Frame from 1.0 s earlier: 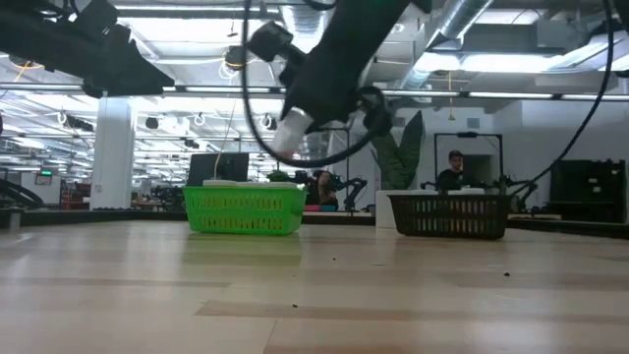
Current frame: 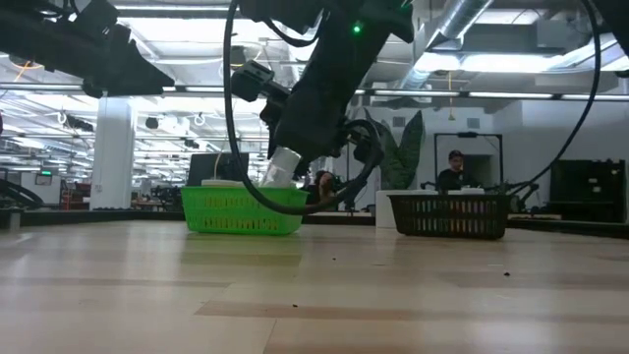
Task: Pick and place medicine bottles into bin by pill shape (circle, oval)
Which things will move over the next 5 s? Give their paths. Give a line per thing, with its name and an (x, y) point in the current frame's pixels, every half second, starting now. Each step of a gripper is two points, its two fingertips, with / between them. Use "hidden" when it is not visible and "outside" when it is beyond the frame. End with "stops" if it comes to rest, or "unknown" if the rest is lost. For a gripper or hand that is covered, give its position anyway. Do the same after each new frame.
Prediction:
white medicine bottle: (280, 171) (275, 200) stops
left gripper: (175, 83)/(163, 91) (175, 83)/(163, 91) (175, 82)/(163, 91) (178, 63)/(172, 77) (178, 67)/(173, 82) (173, 84)/(168, 99) (171, 93)/(168, 108) stops
right gripper: (270, 160)/(295, 177) (268, 158)/(293, 178) (275, 92)/(291, 114) (409, 38)/(412, 49) (473, 50)/(470, 58) (483, 85)/(480, 94) (485, 98)/(480, 106) stops

